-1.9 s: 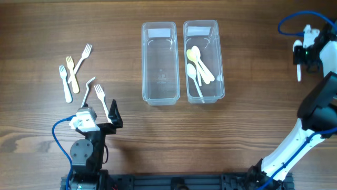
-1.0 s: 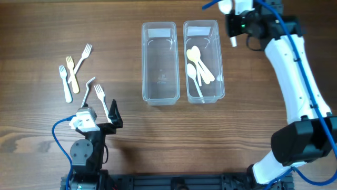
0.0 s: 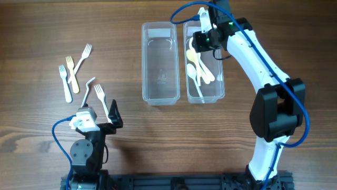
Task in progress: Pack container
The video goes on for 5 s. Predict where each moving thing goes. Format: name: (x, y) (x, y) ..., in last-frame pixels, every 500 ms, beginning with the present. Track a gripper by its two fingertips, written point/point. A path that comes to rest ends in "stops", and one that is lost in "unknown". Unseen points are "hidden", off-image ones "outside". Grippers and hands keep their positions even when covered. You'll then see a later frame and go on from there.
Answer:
white plastic spoon: (196, 57) (196, 64) stops
robot's left gripper: (87, 105)/(113, 101) (87, 105)/(113, 101) (87, 105)/(113, 101) (87, 104)/(113, 101) (95, 103)/(119, 101) (73, 71)/(104, 63) (85, 81)/(112, 74) (91, 95)/(115, 87) (91, 97)/(110, 89) stops
robot's right gripper: (192, 45)/(203, 43) (221, 16)/(237, 14) (262, 2)/(296, 3) stops

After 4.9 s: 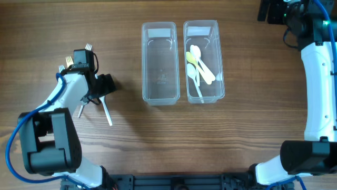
white plastic fork: (104, 104) (104, 104) hidden (19, 143) stops
thin white plastic fork: (86, 97) (86, 97) (86, 97) (86, 97) (86, 97) (86, 97) (86, 97) (86, 97) (87, 97) (93, 98) (93, 92)
robot's left gripper: (91, 96)/(111, 87) (92, 98)/(110, 90) (101, 94)/(103, 93) (93, 98)/(114, 88) (88, 91)/(111, 81) (80, 79)/(105, 75) (84, 85)/(108, 82) (87, 90)/(110, 88) (89, 90)/(108, 89) (97, 90)/(99, 90) (95, 81)/(96, 81)

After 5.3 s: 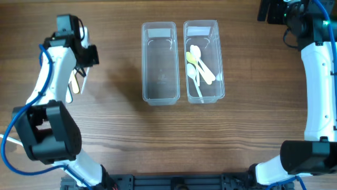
thin white plastic fork: (87, 72) (135, 42) (151, 46) (155, 49) (158, 52) (161, 54) stops
robot's left gripper: (90, 58)/(90, 58) (138, 30)/(138, 30) (151, 34)/(151, 34) (157, 48)/(161, 47) (136, 43)/(155, 39) (61, 48)/(90, 41) (48, 48)/(77, 47) (69, 59)/(92, 63) (73, 52)/(95, 59) (78, 57)/(99, 64) (80, 58)/(95, 63)

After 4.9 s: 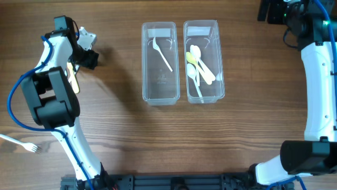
white plastic fork: (80, 63) (80, 63) (80, 63) (80, 63) (74, 56) (77, 58) (89, 75) (88, 75) stops
yellow plastic fork: (73, 74) (73, 74) (73, 74) (73, 74) (71, 77) (79, 84) (82, 87) stops
robot's left gripper: (80, 58)/(96, 63) (79, 59)/(86, 62) (78, 61)/(82, 62) (80, 61)/(80, 61) (75, 52)/(76, 53) (77, 42)/(79, 43) (107, 28)/(114, 30) (85, 52)/(100, 50) (93, 67)/(101, 63) (86, 70)/(95, 64) (88, 74)/(98, 68)

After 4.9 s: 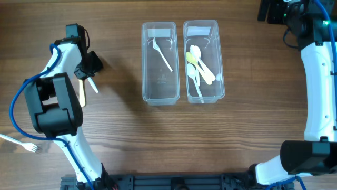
yellow plastic fork: (82, 87) (81, 88) (81, 90) (80, 91) (80, 91) (80, 91) (80, 91) (80, 91) (81, 91) (78, 86) (74, 80)
robot's left gripper: (88, 74)/(98, 68) (84, 78)/(94, 71) (83, 76)/(92, 69) (76, 83)/(86, 78) (74, 92)/(82, 88) (69, 92)/(80, 87) (73, 89)/(82, 85) (73, 88)/(82, 83) (76, 91)/(84, 87) (79, 89)/(82, 88) (72, 78)/(74, 78)

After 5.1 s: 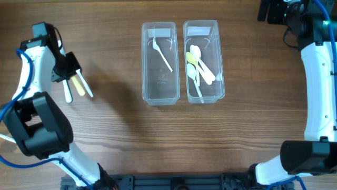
yellow plastic fork: (73, 79) (123, 52) (161, 48) (160, 58) (157, 64) stops
robot's left gripper: (72, 74)/(74, 73) (121, 47)/(122, 46) (161, 44)/(162, 44) (155, 52)/(169, 51) (119, 36)/(133, 32) (61, 52)/(71, 44) (75, 68)/(86, 61) (78, 72)/(90, 65) (77, 74)/(87, 66) (77, 73)/(87, 66) (82, 70)/(83, 69)

